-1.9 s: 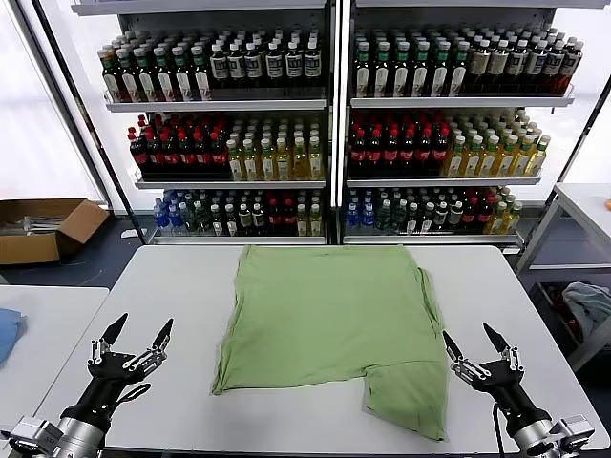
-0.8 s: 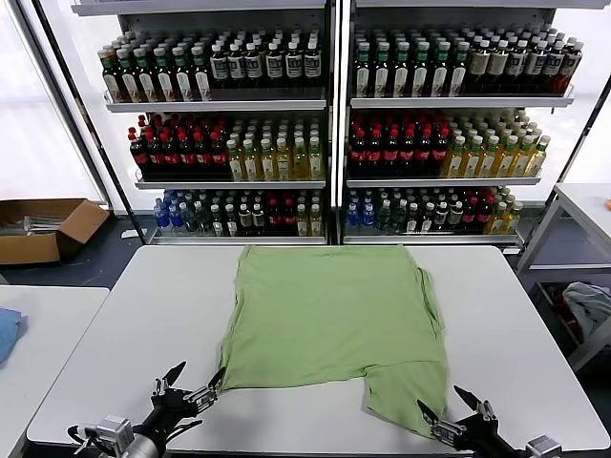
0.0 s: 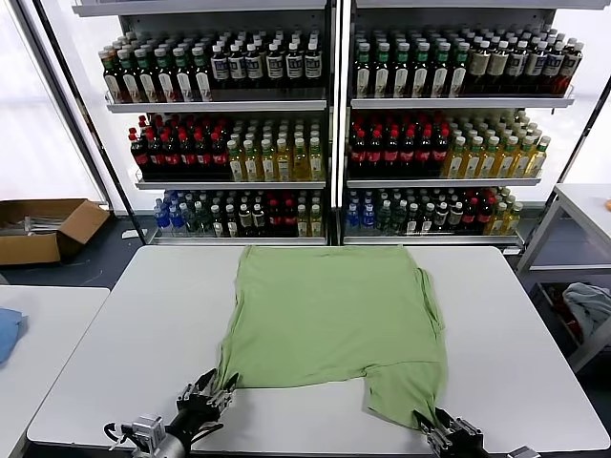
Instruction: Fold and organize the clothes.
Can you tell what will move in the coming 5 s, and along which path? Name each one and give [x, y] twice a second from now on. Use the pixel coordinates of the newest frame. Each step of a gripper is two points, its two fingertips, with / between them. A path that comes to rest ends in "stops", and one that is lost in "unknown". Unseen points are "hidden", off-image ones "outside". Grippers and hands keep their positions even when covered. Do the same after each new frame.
green polo shirt: [338, 325] [337, 325] [332, 328] [327, 340] [327, 327] [327, 316] [327, 310] stops
robot's left gripper: [217, 375]/[237, 378] [231, 380]/[233, 381] [222, 371]/[224, 371] [213, 376]/[215, 376] [216, 354]/[219, 354] [224, 326]/[226, 326] [217, 310]/[222, 311] [198, 320]/[222, 321] [198, 346]/[232, 348] [199, 346]/[233, 345] [208, 342]/[235, 342]
robot's right gripper: [427, 416]/[419, 419] [417, 414]/[414, 415] [410, 411]/[408, 412] [417, 403]/[415, 405] [425, 343]/[424, 343] [421, 305]/[420, 305] [403, 300]/[397, 301] [433, 297]/[410, 299] [446, 317]/[415, 321] [431, 338]/[405, 344] [422, 348]/[414, 350]

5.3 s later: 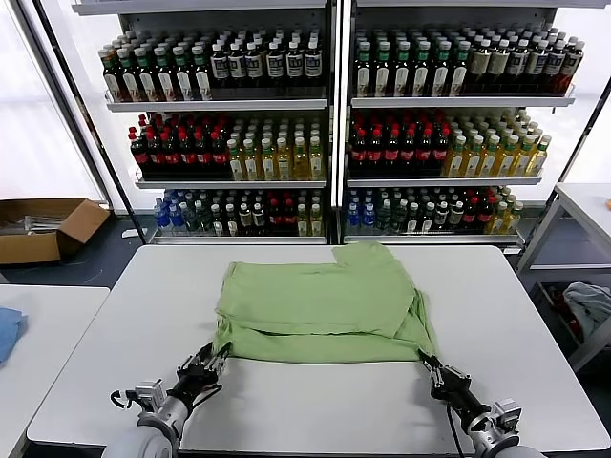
green polo shirt: [327, 310] [326, 315] [324, 332] [324, 354] [324, 363] stops
robot's left gripper: [213, 344]/[228, 344] [220, 349]/[221, 349] [208, 376]/[210, 376] [196, 408]/[198, 409] [173, 382]/[197, 388] [182, 335]/[216, 344] [195, 303]/[224, 310] [205, 297]/[233, 302] [210, 302]/[237, 307] [220, 305]/[233, 307] [226, 296]/[228, 296]
robot's right gripper: [421, 350]/[419, 351] [422, 356]/[420, 356] [432, 377]/[430, 378] [432, 415]/[428, 417] [455, 366]/[432, 374] [442, 299]/[414, 308] [412, 272]/[388, 279] [396, 272]/[372, 278] [380, 281]/[364, 286] [370, 285]/[368, 286] [371, 282]/[369, 283]

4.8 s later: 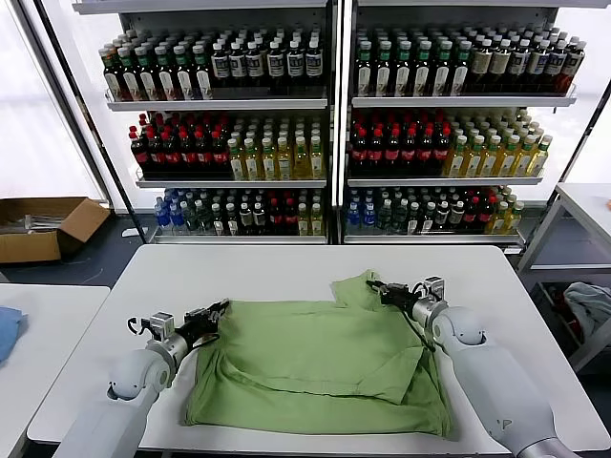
green polo shirt: [323, 364] [322, 363] [324, 367] [326, 378] [327, 389] [327, 389] [327, 389] [329, 389] [291, 385] [231, 377] [204, 369]
robot's left gripper: [224, 302]/[227, 303] [226, 286]/[228, 287] [223, 308]/[225, 308] [220, 352]/[222, 352] [205, 361]/[215, 365] [178, 359]/[213, 367] [180, 376]/[220, 378] [206, 387]/[224, 387] [199, 377]/[201, 377] [106, 332]/[109, 332] [119, 304]/[122, 305]
robot's right gripper: [370, 285]/[368, 286] [379, 276]/[377, 276] [406, 298]/[404, 299] [419, 347]/[417, 347] [431, 351]/[420, 353] [489, 320]/[459, 324] [523, 315]/[487, 317] [533, 308]/[496, 309] [538, 302]/[501, 303] [533, 297]/[496, 298] [528, 298]/[491, 299]

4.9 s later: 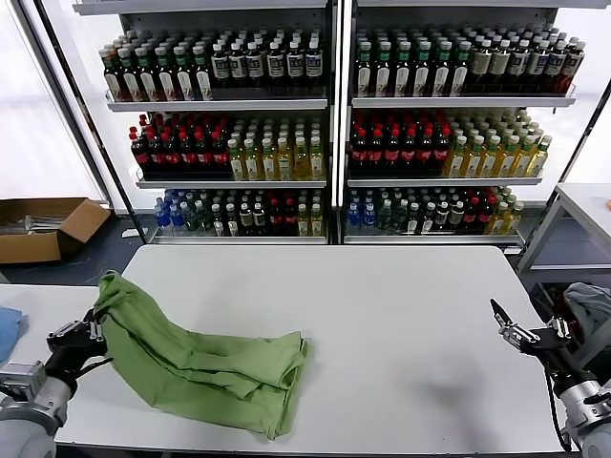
green polo shirt: [198, 367] [232, 377] [239, 383] [246, 383] [254, 384] [255, 384] [257, 384] [260, 385] [136, 361] [91, 354] [156, 358]
robot's left gripper: [105, 303]/[108, 304] [184, 318]/[186, 318] [254, 353]/[256, 354] [285, 369]/[299, 370] [227, 345]/[263, 344] [183, 362]/[219, 355] [193, 374]/[216, 368] [207, 373]/[211, 372] [101, 338]/[104, 336] [36, 302]/[40, 301] [178, 326]/[181, 325]

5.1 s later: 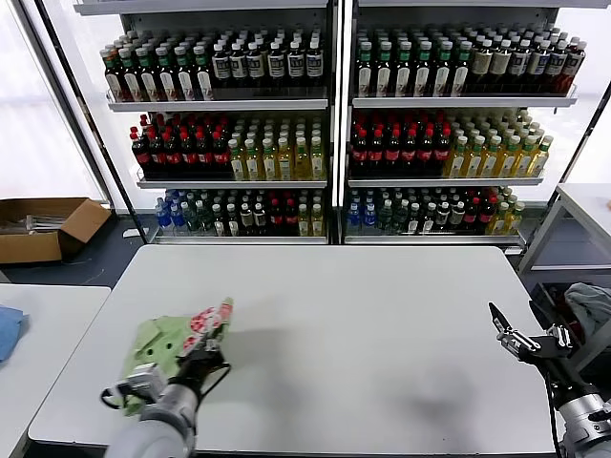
green polo shirt: [174, 360] [230, 353] [287, 347] [298, 345] [296, 345] [309, 347] [326, 349] [344, 351] stops
robot's left gripper: [205, 326]/[208, 326] [307, 325]/[309, 325] [336, 319]/[351, 315] [273, 301]/[306, 289] [239, 302]/[274, 287] [231, 305]/[266, 290] [233, 308]/[267, 292] [231, 309]/[266, 294] [232, 309]/[266, 293] [228, 312]/[263, 296] [226, 308]/[262, 293]
robot's right gripper: [528, 302]/[490, 302] [517, 307]/[480, 308] [482, 315]/[447, 317] [408, 338]/[376, 342] [352, 348]/[335, 353] [358, 355]/[355, 356] [402, 341]/[398, 343] [396, 325]/[373, 335] [396, 332]/[362, 342] [365, 322]/[332, 333] [376, 302]/[342, 313]

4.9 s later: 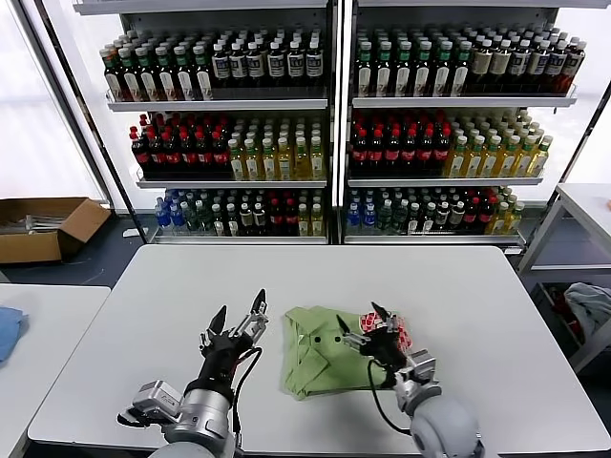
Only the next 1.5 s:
robot's left gripper: [228, 309]/[263, 293] [214, 308]/[252, 297] [185, 305]/[230, 303] [177, 306]/[224, 310]
robot's right gripper: [367, 309]/[333, 320] [427, 300]/[391, 307] [473, 311]/[435, 316] [485, 321]/[447, 324]

